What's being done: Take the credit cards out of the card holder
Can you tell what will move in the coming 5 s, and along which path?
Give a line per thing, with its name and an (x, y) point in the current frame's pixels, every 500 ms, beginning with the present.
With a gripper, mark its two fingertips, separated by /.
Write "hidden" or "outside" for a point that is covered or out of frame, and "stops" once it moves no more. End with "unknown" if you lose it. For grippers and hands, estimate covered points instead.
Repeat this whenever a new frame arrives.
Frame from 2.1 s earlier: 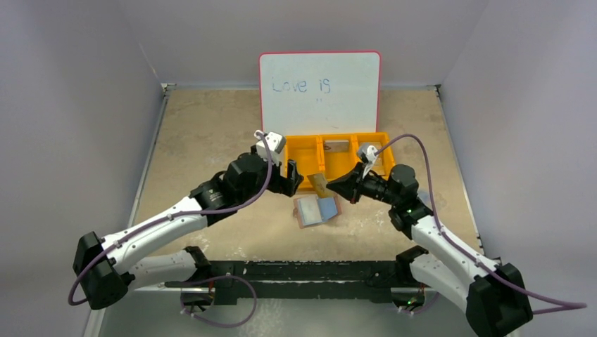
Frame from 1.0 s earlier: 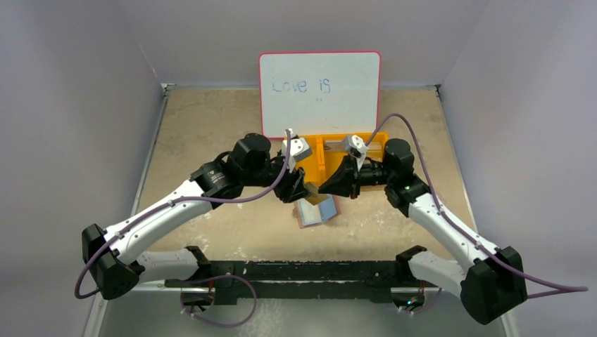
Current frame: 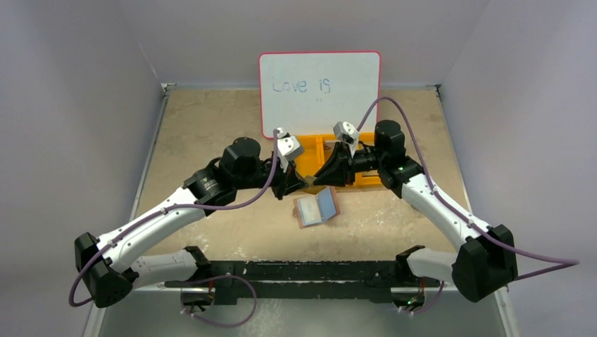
gold credit card: (312, 184) (335, 168) (359, 152) (378, 140) (374, 149) (372, 155) (358, 156) (344, 158) (341, 162) (341, 165) hidden
yellow three-compartment bin: (340, 160) (340, 160) (340, 160) (339, 160) (339, 160) (331, 160) (318, 161) (308, 160) stops
left gripper: (303, 186)/(307, 182) (298, 178)/(303, 175) (292, 169)/(299, 167) (287, 162)/(296, 160) (283, 165)/(293, 161) (276, 168)/(286, 162) (263, 170)/(274, 164) (255, 166)/(265, 163) (254, 165)/(264, 161) (253, 164)/(265, 159) (255, 175)/(266, 168)
right gripper: (313, 177)/(313, 183) (337, 162)/(338, 168) (361, 147)/(362, 152) (380, 136)/(382, 140) (376, 146)/(379, 149) (373, 153)/(376, 155) (360, 151)/(363, 154) (346, 153)/(349, 156) (342, 155)/(346, 157) (337, 152)/(345, 154) (321, 159)/(333, 170)

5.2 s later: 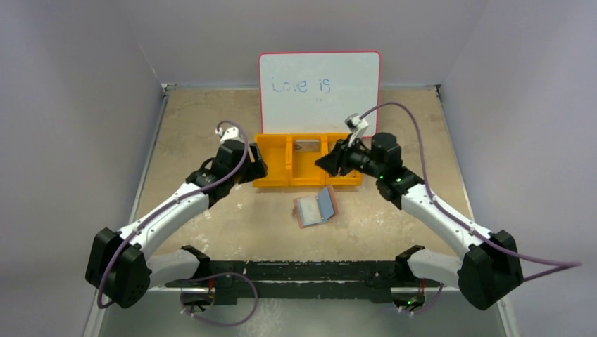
left gripper: (256, 179)/(267, 170) (278, 199)/(288, 191) (295, 212)/(301, 204) (300, 214)/(305, 206) (302, 213)/(307, 206) (302, 211)/(308, 205) (302, 212)/(308, 205) (303, 213)/(308, 206) (303, 215)/(309, 207) (301, 217)/(306, 209) (298, 219)/(303, 211)
right gripper: (315, 162)/(329, 175) (310, 193)/(323, 200) (316, 206)/(326, 211) (317, 210)/(325, 215) (319, 211)/(325, 215) (321, 209)/(326, 213) (321, 207)/(328, 213) (320, 205)/(329, 212) (319, 202)/(330, 211) (318, 203)/(330, 214) (312, 209)/(324, 221)

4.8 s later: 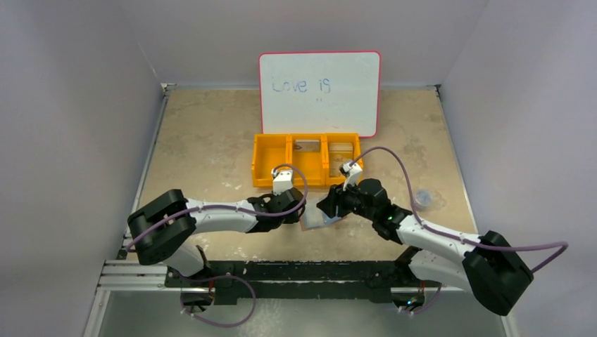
brown card holder with blue sleeves: (322, 211) (319, 211) (313, 212) (312, 211) (311, 211) (310, 210) (310, 210) (309, 210) (308, 209) stops
left gripper: (298, 219)/(303, 211) (297, 219)/(302, 211) (290, 222)/(295, 213) (288, 222)/(293, 214) (288, 222)/(292, 214) (287, 222)/(291, 214) (286, 222)/(291, 214) (285, 222)/(290, 214) (284, 222)/(290, 214) (282, 221)/(287, 214) (279, 221)/(283, 213)
right gripper: (316, 205)/(329, 217) (306, 214)/(315, 226) (301, 217)/(310, 232) (297, 213)/(307, 235) (300, 210)/(308, 230) (297, 211)/(306, 231) (294, 213)/(303, 233) (295, 212)/(304, 232) (295, 211)/(305, 232) (290, 213)/(302, 235) (287, 208)/(298, 230)

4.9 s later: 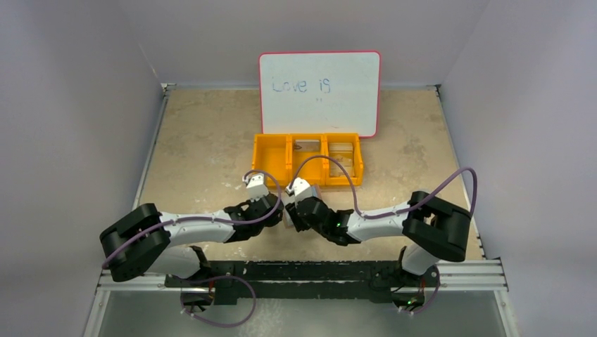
left gripper: (279, 221)/(284, 213) (278, 221)/(283, 213) (278, 221)/(283, 213) (278, 221)/(283, 213) (279, 220)/(283, 213) (279, 219)/(284, 212) (283, 216)/(288, 209) (285, 215)/(289, 208) (288, 215)/(293, 208) stops
right gripper: (287, 208)/(298, 230) (287, 210)/(298, 233) (288, 208)/(299, 231) (289, 206)/(299, 229) (301, 196)/(308, 220) (314, 189)/(318, 213) (308, 191)/(315, 206) (304, 199)/(313, 208) (304, 203)/(313, 209) stops

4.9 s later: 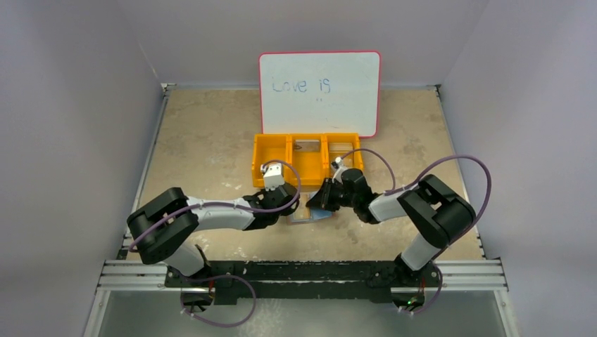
gold credit card: (302, 208) (305, 208) (307, 208) (309, 208) stops
right gripper: (307, 204)/(311, 208) (311, 203)/(314, 206) (313, 203)/(316, 207) (315, 205)/(317, 208) (315, 205)/(318, 208) (315, 205)/(319, 209) (316, 205)/(321, 209) (320, 205)/(323, 209) (322, 206)/(324, 209) (317, 206)/(321, 210) (316, 205)/(318, 208)

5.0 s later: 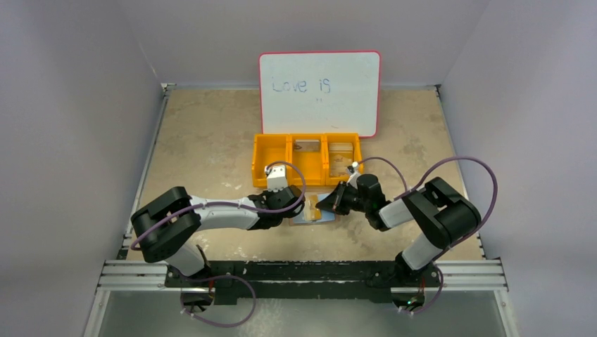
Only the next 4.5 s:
gold credit card: (312, 208) (321, 200) (334, 179) (348, 157) (342, 153) (340, 154) (341, 157) (341, 159) (341, 163) (341, 165)
left gripper: (296, 214)/(301, 207) (295, 214)/(301, 207) (291, 213)/(298, 206) (287, 212)/(294, 205) (284, 211)/(290, 204) (278, 211)/(286, 203) (271, 211)/(279, 203) (265, 211)/(273, 203) (257, 213)/(266, 204) (251, 214)/(259, 206)
right gripper: (316, 205)/(318, 208) (325, 197)/(327, 199) (337, 174)/(340, 178) (350, 152)/(352, 157) (343, 148)/(346, 152) (341, 150)/(345, 154) (340, 152)/(345, 155) (340, 155)/(344, 157) (338, 152)/(346, 154) (337, 150)/(346, 151)

